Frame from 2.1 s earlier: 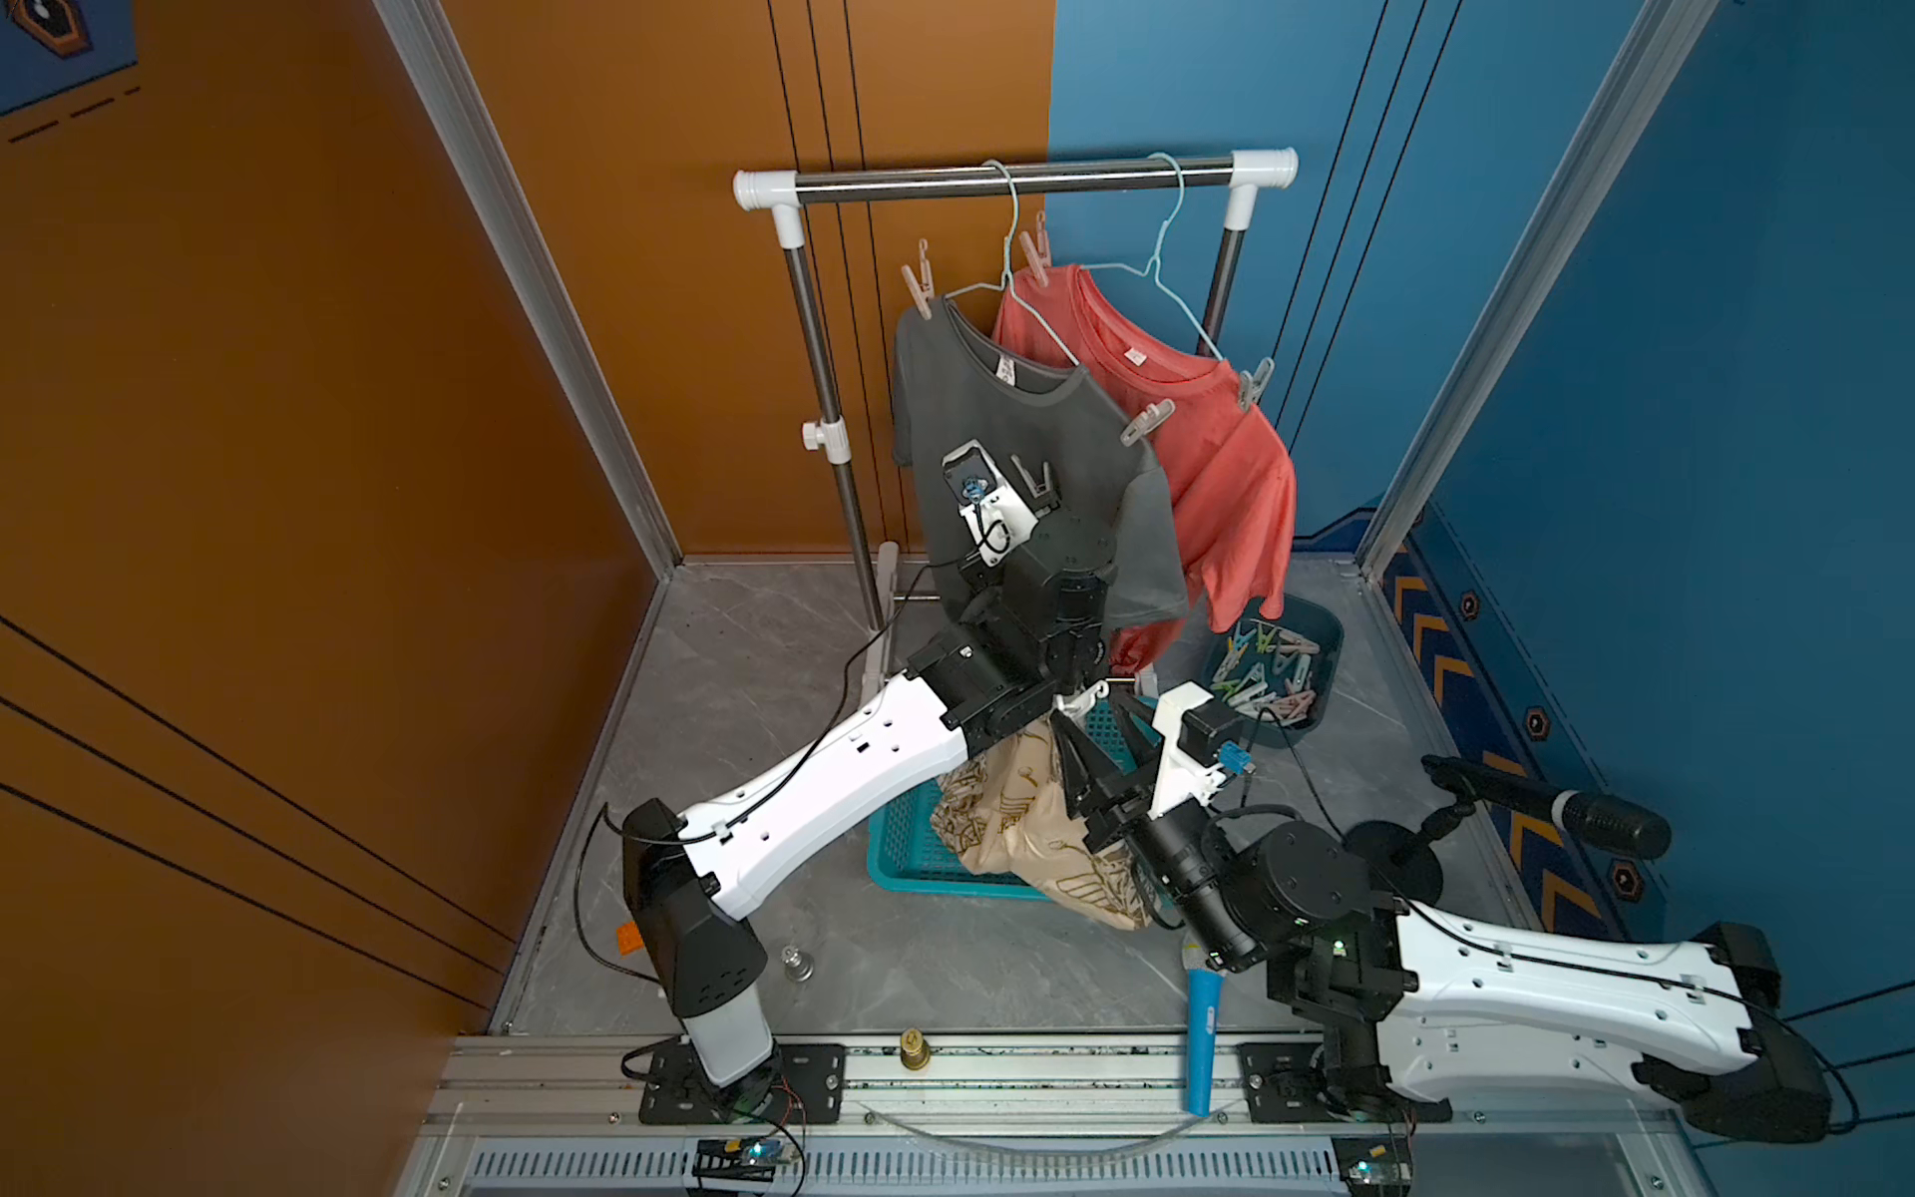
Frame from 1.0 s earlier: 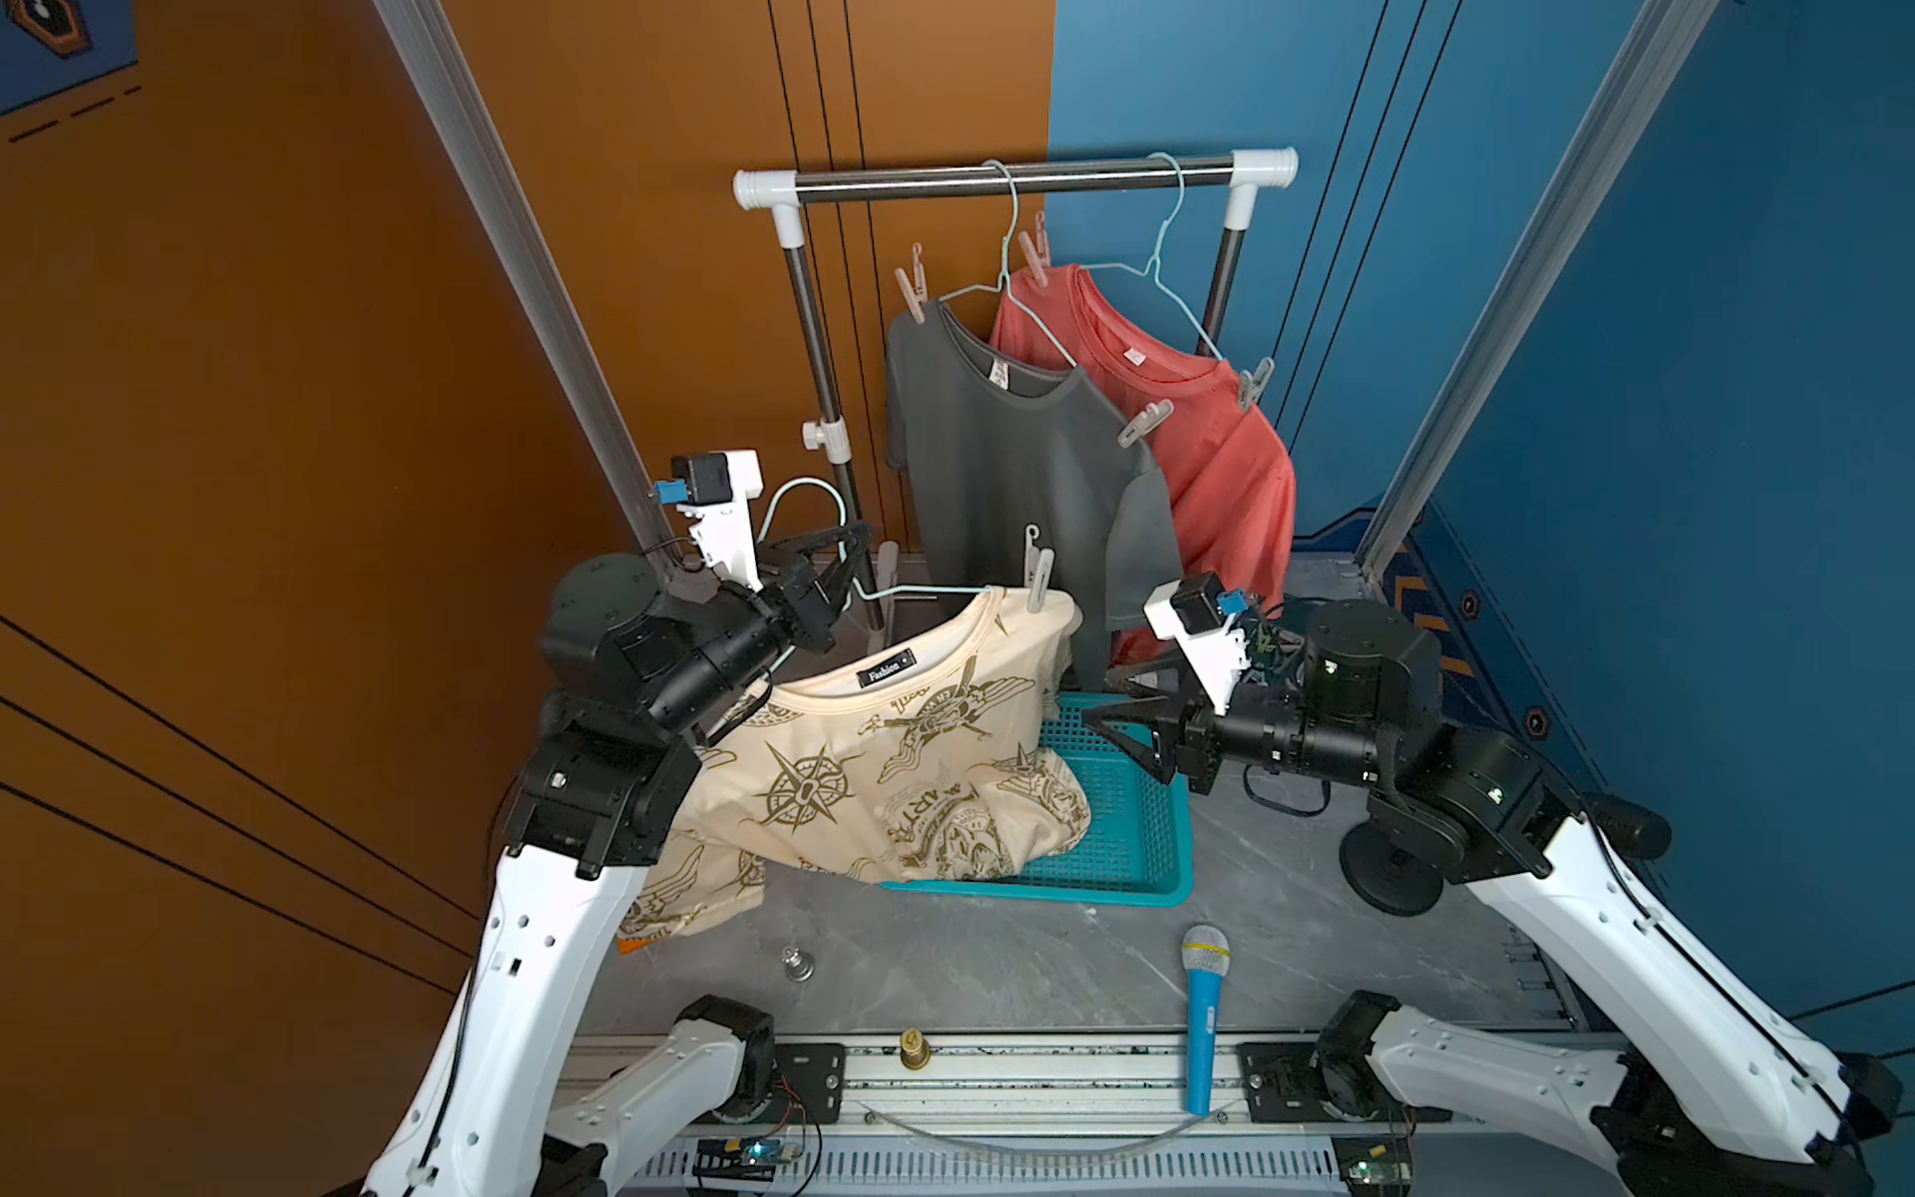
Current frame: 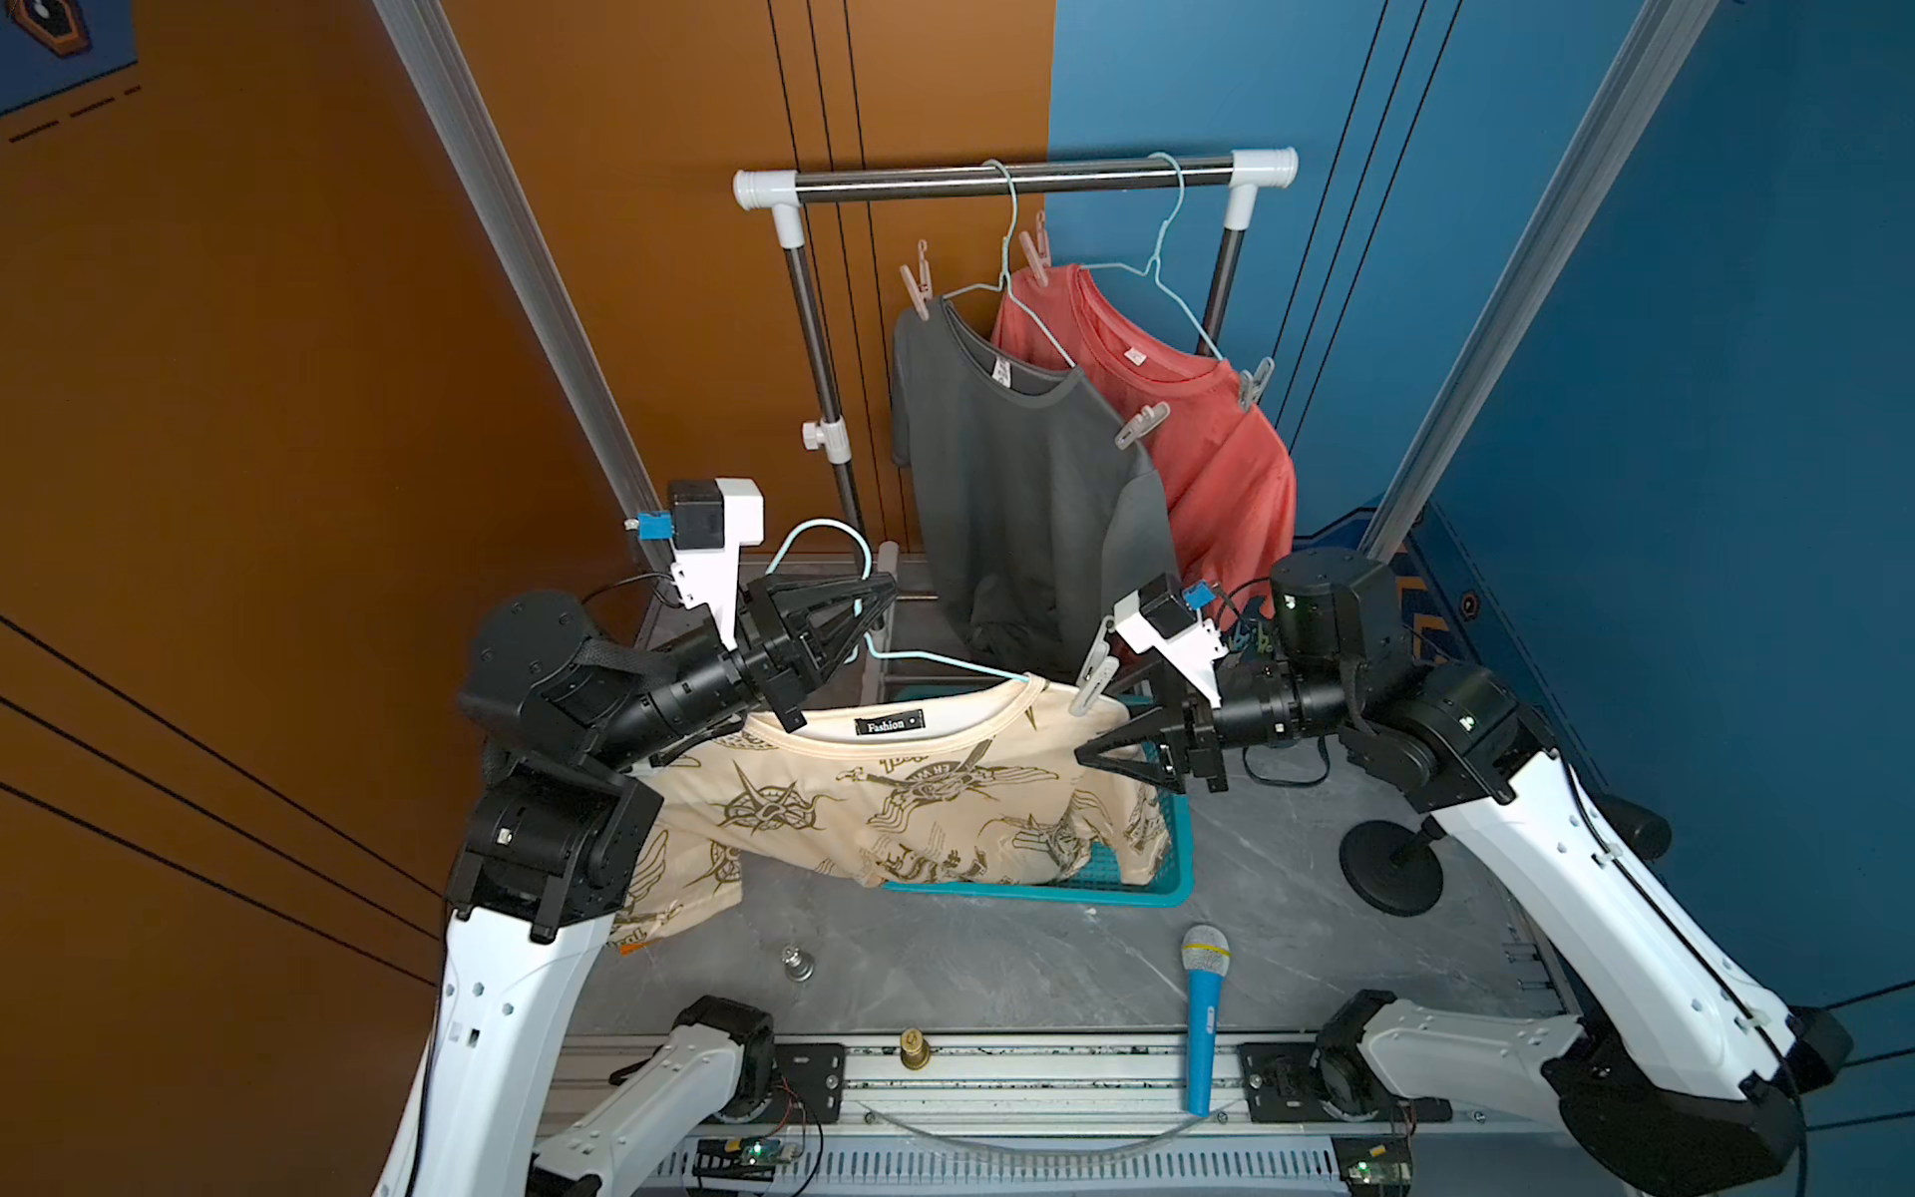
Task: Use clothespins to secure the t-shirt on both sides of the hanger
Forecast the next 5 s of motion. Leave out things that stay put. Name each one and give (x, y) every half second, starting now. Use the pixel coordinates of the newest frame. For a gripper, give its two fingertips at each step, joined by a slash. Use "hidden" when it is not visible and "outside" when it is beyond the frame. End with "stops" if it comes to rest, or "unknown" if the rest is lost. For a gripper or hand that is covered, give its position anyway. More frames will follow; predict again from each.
beige printed t-shirt: (907, 799) (915, 797) (933, 771) (961, 736) (991, 622) (981, 528) (961, 539) (952, 537) (960, 534) stops
pale wire hanger: (883, 646) (887, 644) (909, 608) (934, 554) (969, 394) (982, 268) (932, 289) stops
dark gray t-shirt: (1032, 503) (1032, 503) (1032, 503) (1032, 503) (1034, 503) (1043, 503) (1035, 503) (1046, 499) (1072, 491) (1096, 488) (1102, 488)
pale wire hanger: (1020, 293) (1020, 293) (1020, 293) (1020, 293) (1020, 293) (1020, 293) (1020, 293) (1030, 293) (1055, 291) (1069, 290) (1070, 288)
gray clothespin: (1095, 670) (1108, 687) (1124, 678) (1134, 643) (1119, 536) hidden hidden hidden (1071, 395) stops
white clothespin: hidden hidden hidden (772, 563) (865, 378) (895, 248) (841, 268) (816, 280) (806, 285) stops
pink clothespin: (916, 281) (916, 281) (916, 281) (916, 281) (916, 281) hidden (926, 275) (935, 273) (962, 268) stops
robot's left gripper: (891, 582)/(893, 585) (897, 571)/(899, 574) (809, 487)/(876, 525) (490, 574)/(582, 520) (516, 622)/(612, 562) (533, 630)/(630, 572) (603, 632)/(696, 588) (698, 672)/(781, 642) (875, 678)/(954, 675) (902, 638)/(976, 627) (919, 623)/(988, 609)
robot's right gripper: (1078, 755)/(1079, 713) (1071, 761)/(1071, 759) (1085, 738)/(1085, 736) (1095, 695)/(1095, 693) (1093, 548)/(1095, 547) (1079, 423)/(1082, 422) (984, 473)/(986, 472) (1046, 543)/(1104, 520) (1198, 576)/(1268, 548) (1205, 610)/(1273, 581) (1183, 628)/(1246, 605)

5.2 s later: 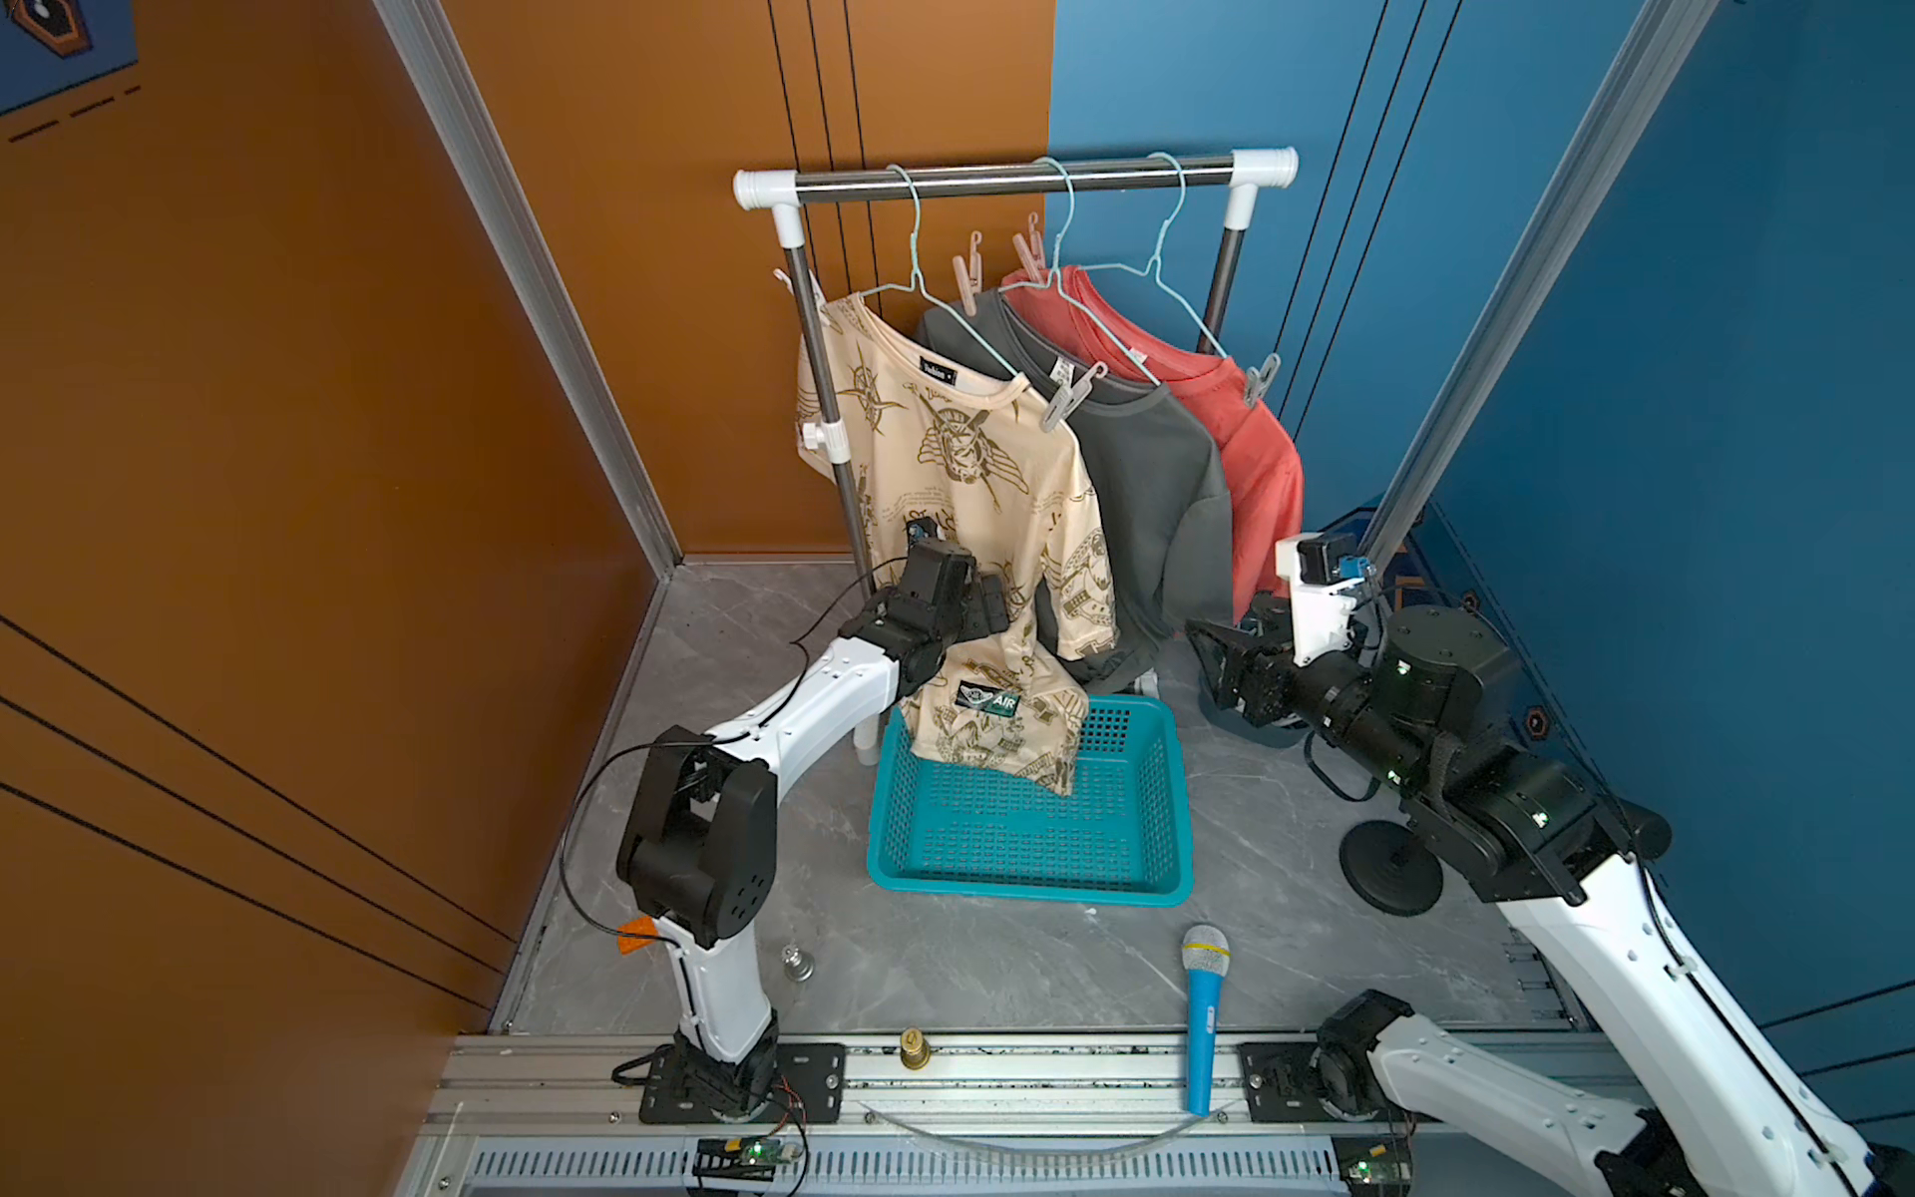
beige printed t-shirt: (967, 533) (960, 512) (955, 497) stops
robot's left gripper: (928, 607)/(995, 592) (948, 555)/(1010, 538) (930, 454)/(989, 430) (944, 544)/(1003, 525) (966, 545)/(1041, 545) (980, 543)/(1061, 560) (896, 543)/(981, 546) (797, 613)/(877, 595) (808, 618)/(887, 600) stops
robot's right gripper: (1187, 625)/(1251, 604) (1201, 627)/(1264, 610) (1208, 629)/(1271, 616) (1286, 624)/(1342, 635) (1296, 664)/(1333, 684) (1281, 658)/(1313, 673) (1263, 522)/(1308, 517) (1115, 474)/(1155, 456) (1126, 457)/(1163, 441) (1194, 432)/(1231, 421) (1138, 441)/(1167, 435)

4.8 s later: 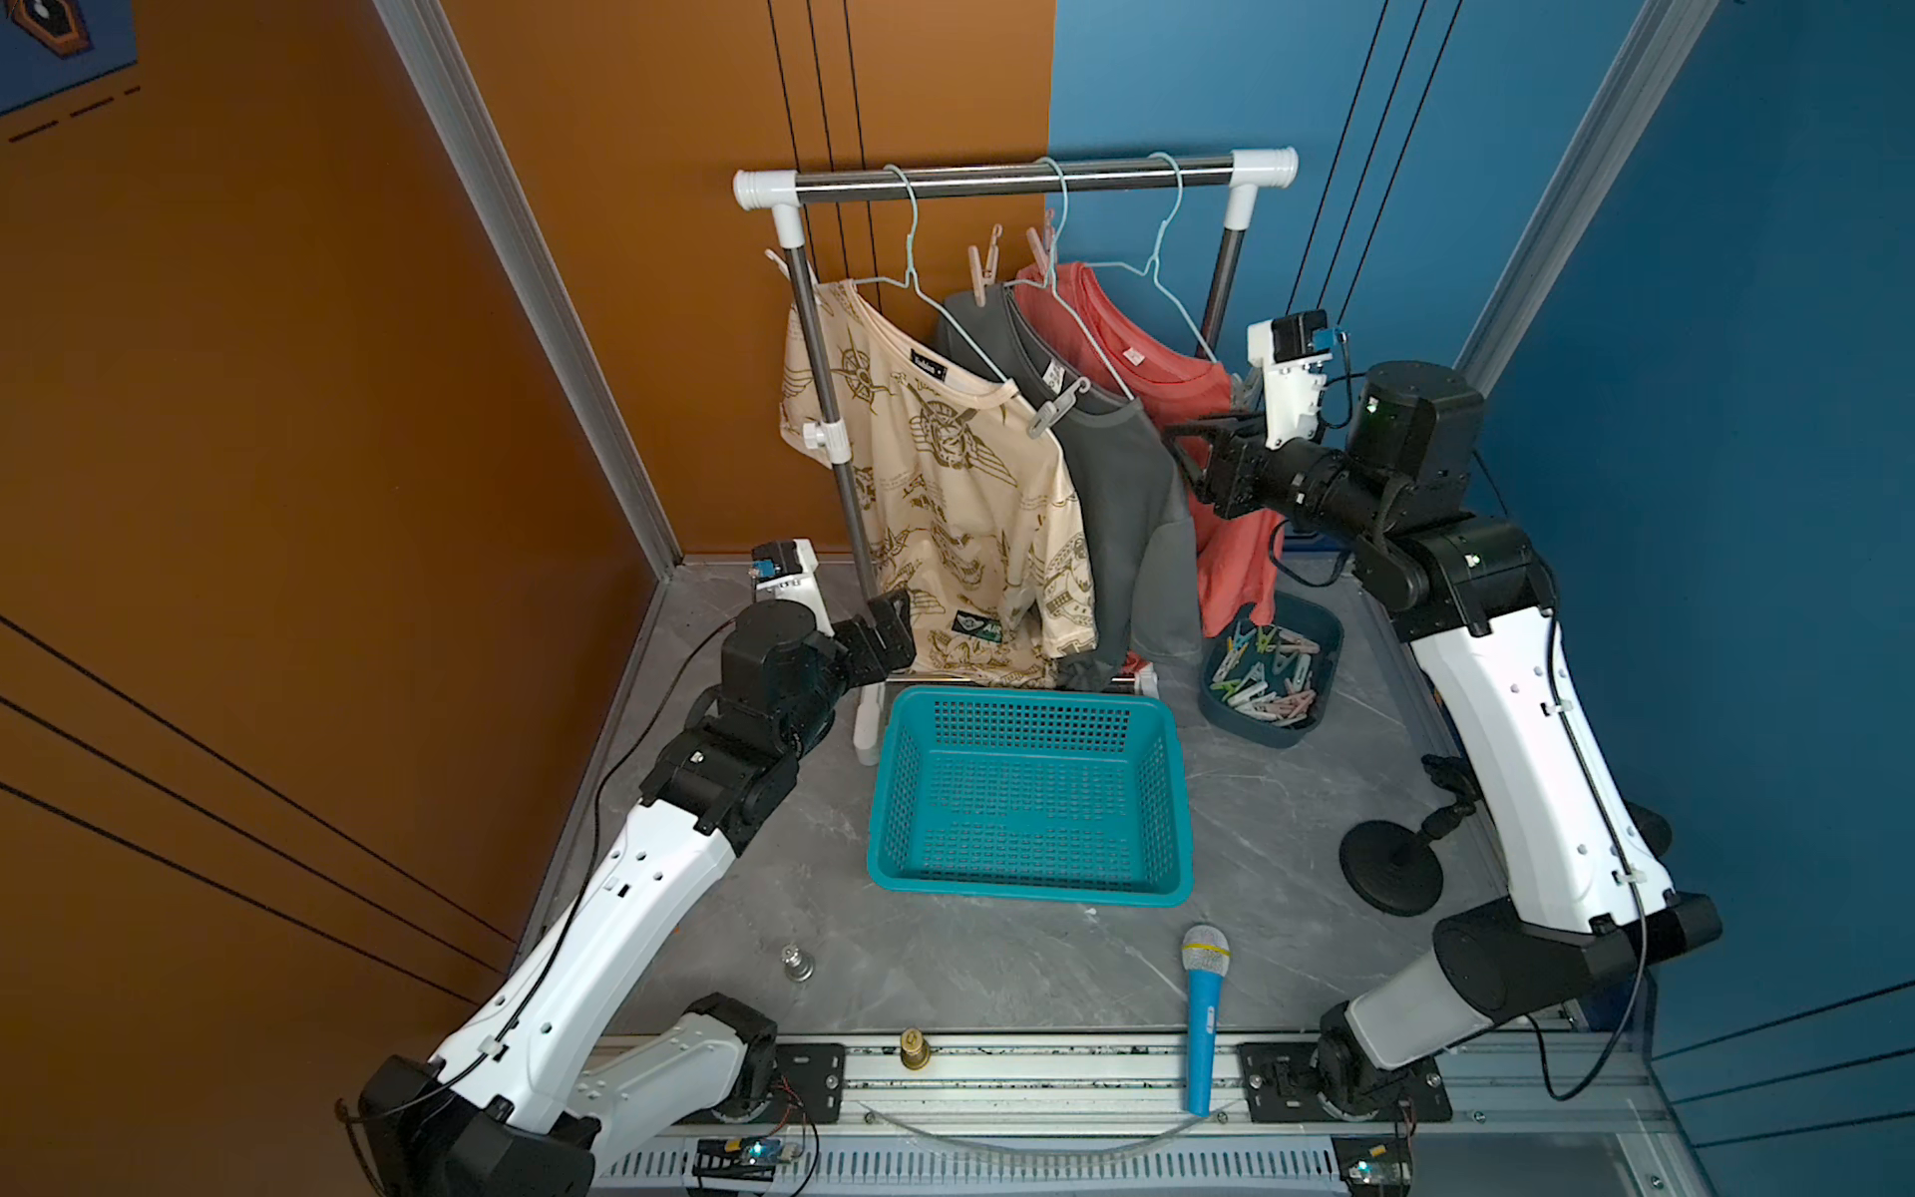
beige printed t-shirt: (952, 494) (952, 494) (949, 498) (946, 503) (934, 500) (910, 494) stops
dark gray t-shirt: (1083, 485) (1080, 485) (1093, 466) (1155, 482) (1197, 572) (1188, 694) (1090, 762) (1077, 760) (1060, 760) (1038, 757) (1013, 752)
pale wire hanger: (1065, 290) (1065, 290) (1091, 250) (1173, 215) (1227, 353) (1128, 545) (1032, 635) (1015, 626) (1004, 630) (987, 632) (965, 633)
gray clothespin: (1059, 404) (1059, 404) (1053, 408) (1032, 422) (994, 440) (952, 449) (873, 455) (889, 454) (934, 450) stops
white clothespin: (784, 269) (784, 269) (792, 267) (817, 263) (844, 254) (859, 251) (917, 246) (908, 249) (886, 251) stops
pink clothespin: (985, 266) (981, 266) (1001, 234) (1053, 209) (1107, 338) (985, 539) hidden hidden hidden hidden hidden
robot's left gripper: (828, 615)/(903, 595) (820, 613)/(894, 591) (828, 615)/(901, 593) (819, 618)/(891, 596) (815, 625)/(888, 604) (833, 544)/(915, 548) (979, 587)/(1047, 628) (1012, 596)/(1056, 625) (1027, 591)/(1036, 597) (1012, 591)/(1015, 592) (988, 600)/(990, 602)
robot's right gripper: (1164, 433)/(1197, 425) (1134, 434)/(1142, 433) (1131, 414)/(1133, 414) (1258, 404)/(1261, 403) (1315, 537)/(1318, 536) (1282, 694)/(1283, 692) (1194, 736)/(1195, 735) (1180, 727)/(1181, 726) (1169, 731)/(1169, 729) (1237, 660)/(1269, 646) (1336, 663)/(1356, 673)

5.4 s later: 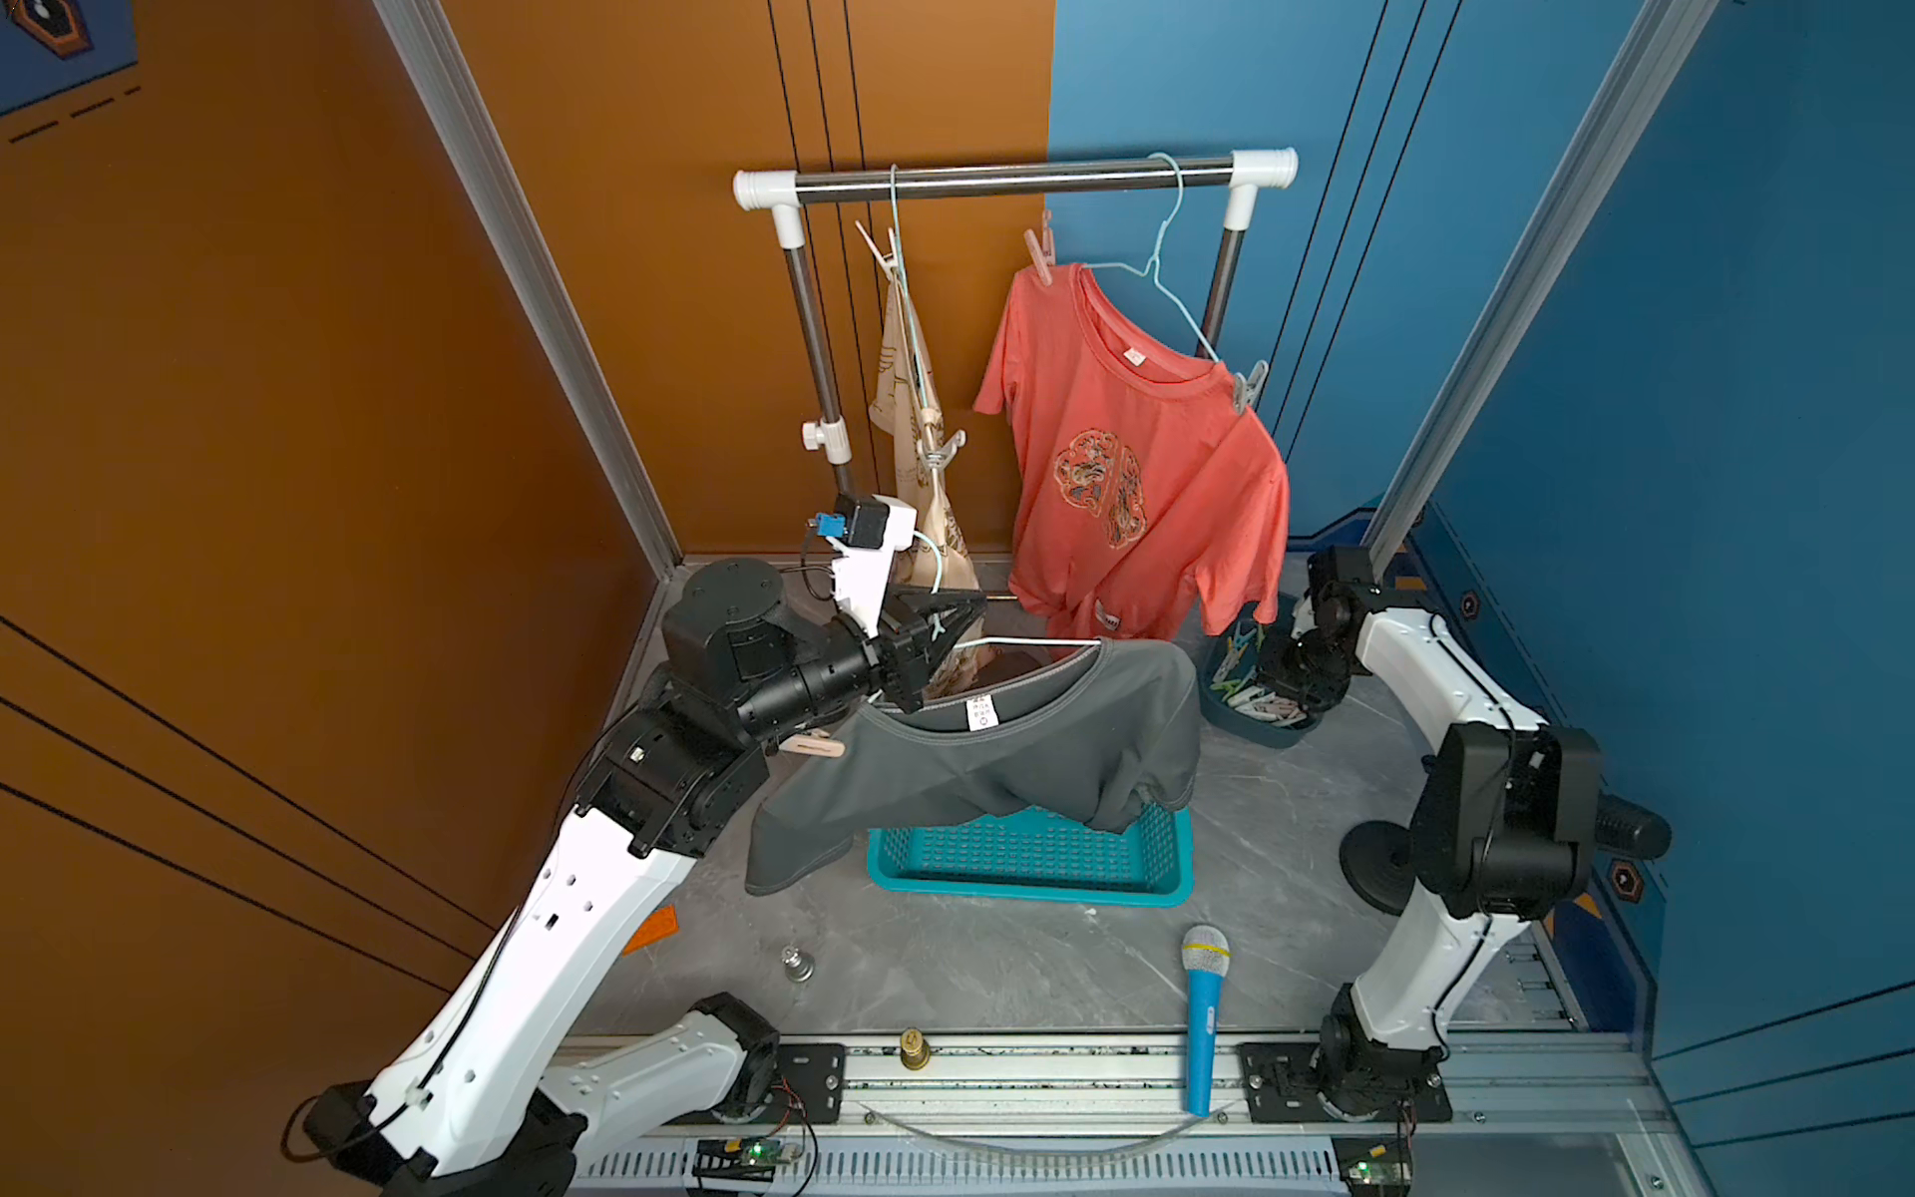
pink clothespin: (811, 742) (799, 730) (820, 712) (820, 711) (820, 710) (820, 709) (825, 707) (828, 707) (827, 709) (826, 711) (816, 721)
robot's right gripper: (1259, 681)/(1278, 690) (1230, 662)/(1246, 670) (1231, 649)/(1233, 650) (1245, 644)/(1246, 645) (1244, 677)/(1268, 685) (1234, 654)/(1260, 664) (1235, 648)/(1256, 657) (1239, 641)/(1261, 649) (1247, 639)/(1260, 644) (1262, 637)/(1274, 641) (1257, 679)/(1271, 685)

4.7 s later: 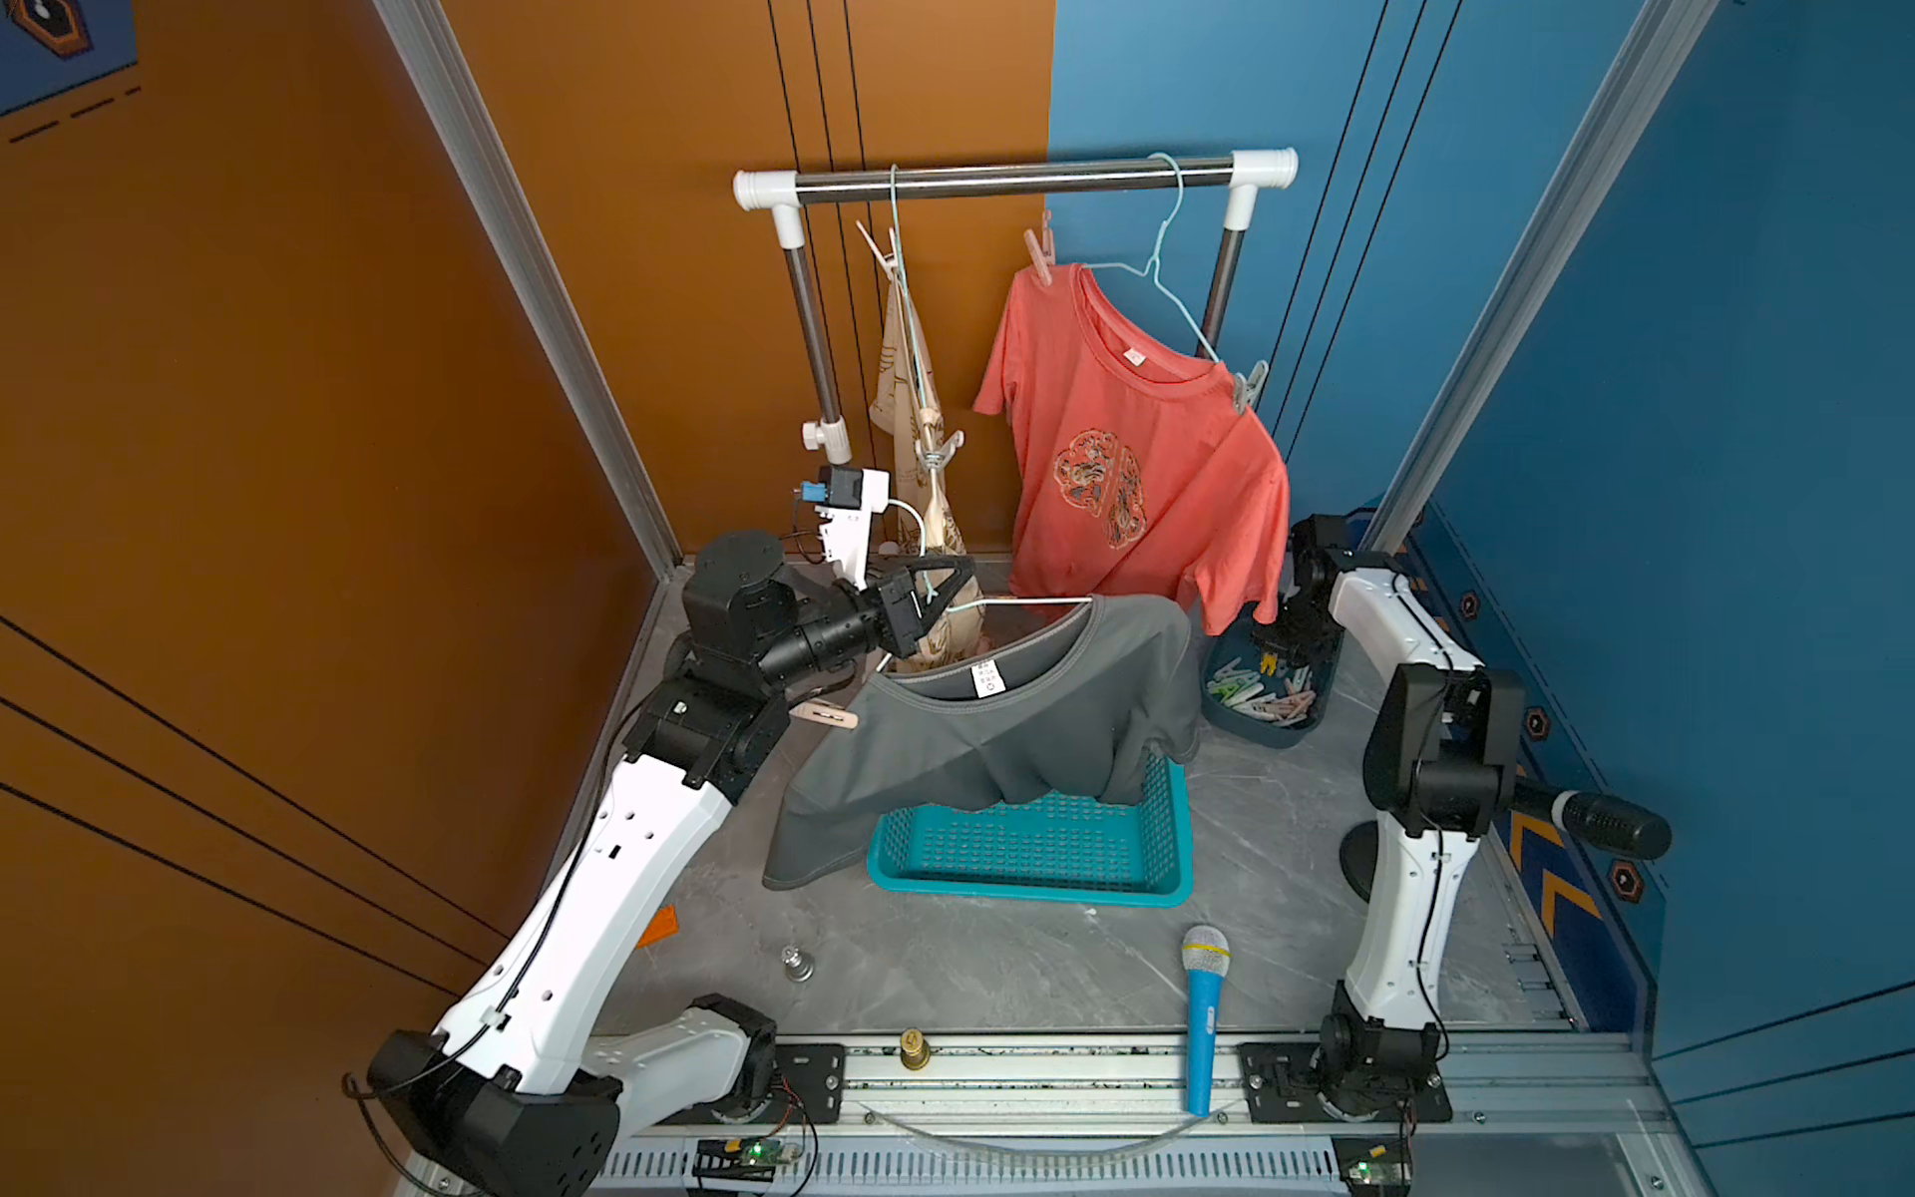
turquoise clothespin: hidden hidden hidden hidden hidden hidden hidden hidden hidden (1364, 581) (1212, 515)
robot's right gripper: (1264, 647)/(1277, 652) (1252, 679)/(1273, 687) (1258, 682)/(1268, 686) (1269, 655)/(1281, 660) (1267, 664)/(1287, 669) (1258, 664)/(1284, 668) (1265, 662)/(1278, 665) (1290, 620)/(1300, 623) (1331, 627)/(1338, 631) (1388, 557)/(1395, 559) (1242, 490)/(1244, 490)

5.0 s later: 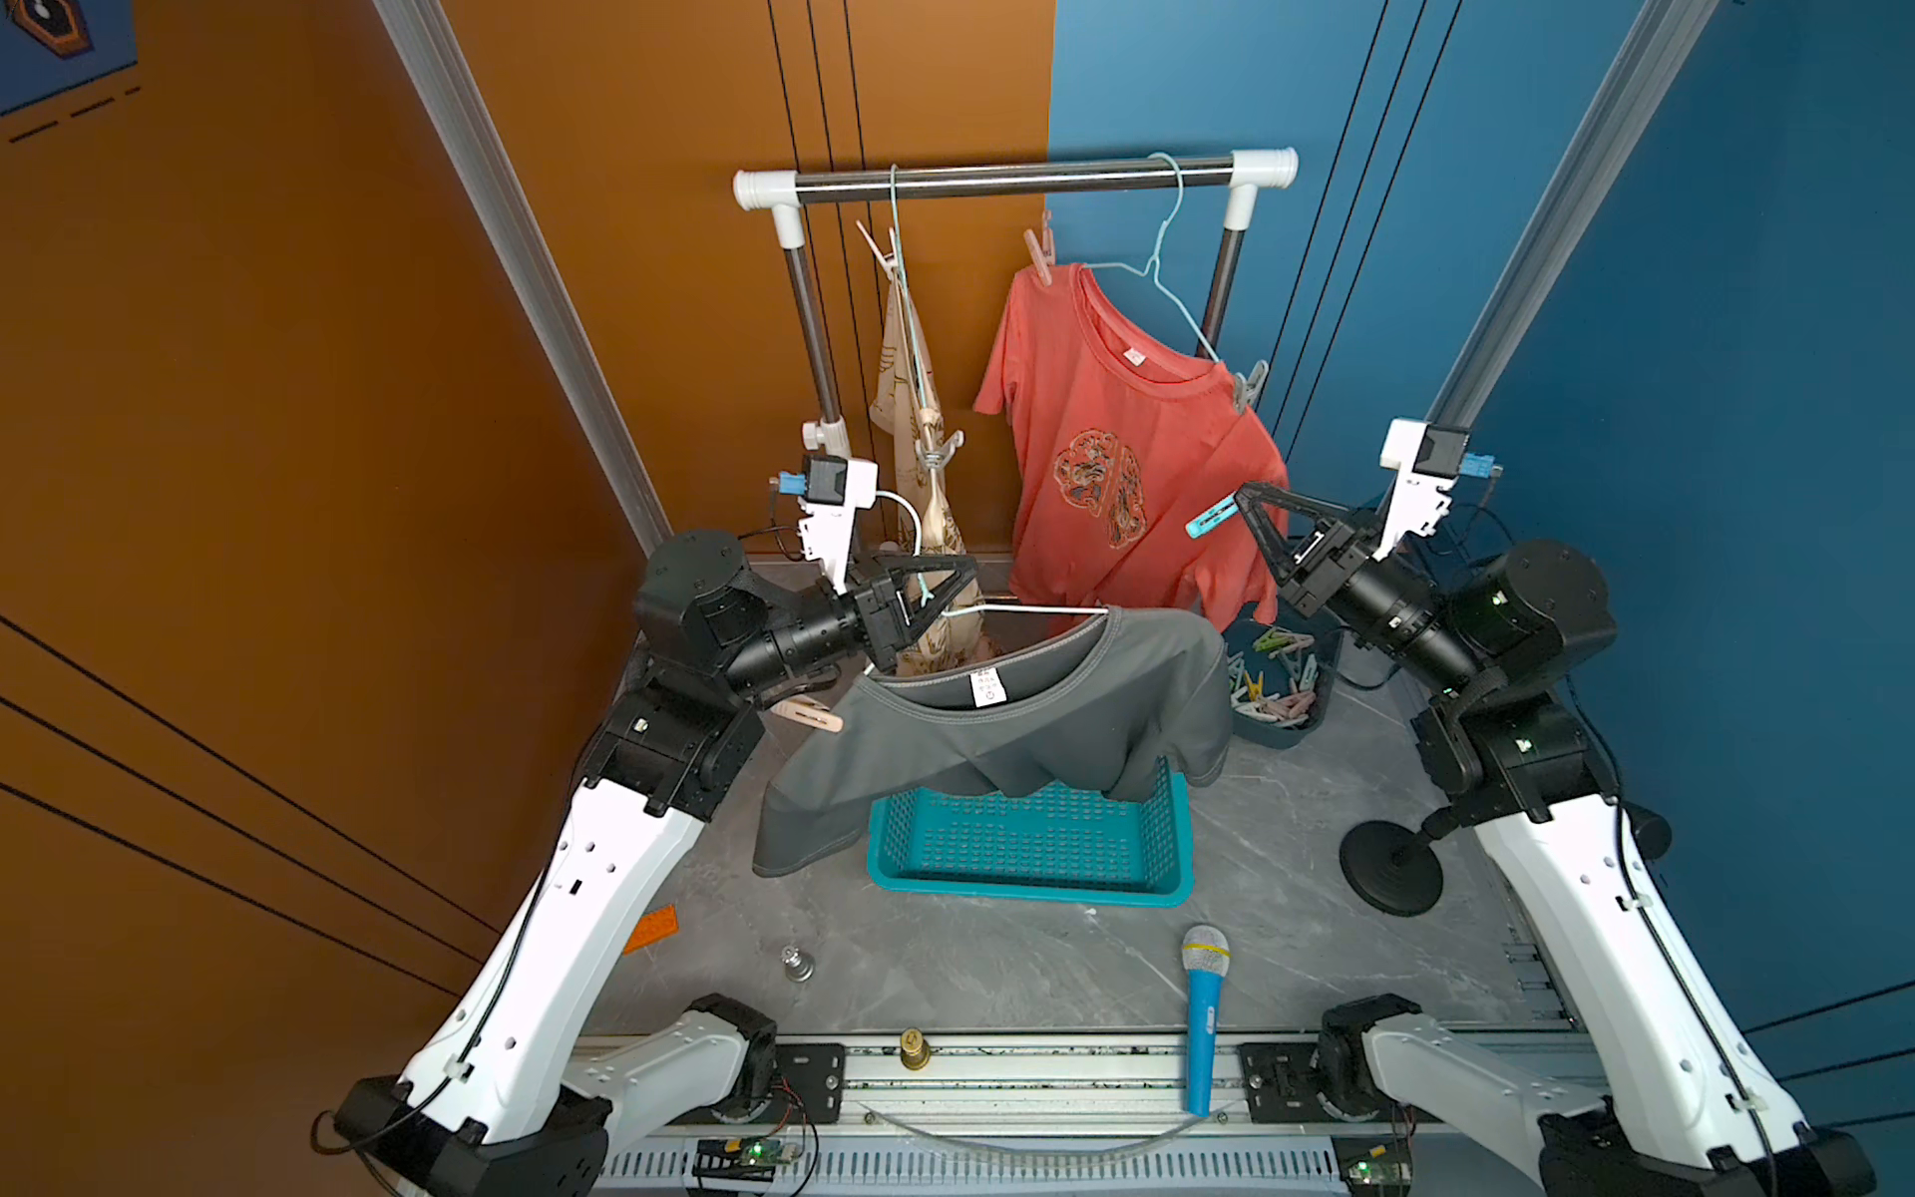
dark gray t-shirt: (1002, 718) (1008, 721) (1010, 723) (1012, 725) (1014, 727) (1017, 736) (1020, 733) (1017, 729) (1019, 720) (1058, 683) (1101, 643)
pale wire hanger: (939, 596) (943, 596) (946, 598) (949, 599) (952, 601) (952, 601) (957, 598) (959, 591) (971, 573) (1030, 517) (1089, 470)
gray clothespin: (943, 452) (943, 452) (943, 452) (943, 452) (943, 452) (943, 452) (943, 452) (943, 452) (943, 452) (962, 447) (990, 440)
pink clothespin: (808, 712) (808, 703) (807, 700) (806, 697) (805, 694) (799, 682) (808, 682) (806, 676) (802, 670) hidden (954, 494)
turquoise clothespin: (1212, 515) (1167, 578) (1173, 596) (1179, 613) (1185, 631) (1179, 664) (1188, 637) (1190, 639) (1194, 632) (1230, 596) (1272, 560)
robot's left gripper: (974, 566)/(975, 567) (982, 564)/(983, 566) (986, 565)/(987, 566) (989, 572)/(991, 574) (991, 569)/(992, 571) (995, 569)/(996, 570) (1002, 569)/(1002, 570) (1003, 560)/(1004, 561) (1000, 542)/(1009, 566) (941, 505)/(998, 537) (795, 491)/(885, 520)
robot's right gripper: (1242, 490)/(1245, 490) (1194, 547)/(1194, 545) (1194, 595)/(1194, 592) (1205, 579)/(1205, 575) (1206, 600)/(1206, 596) (1197, 636)/(1196, 630) (1198, 667)/(1198, 622) (1189, 706)/(1186, 673) (1164, 704)/(1164, 702) (1193, 662)/(1193, 660) (1300, 594)/(1301, 592)

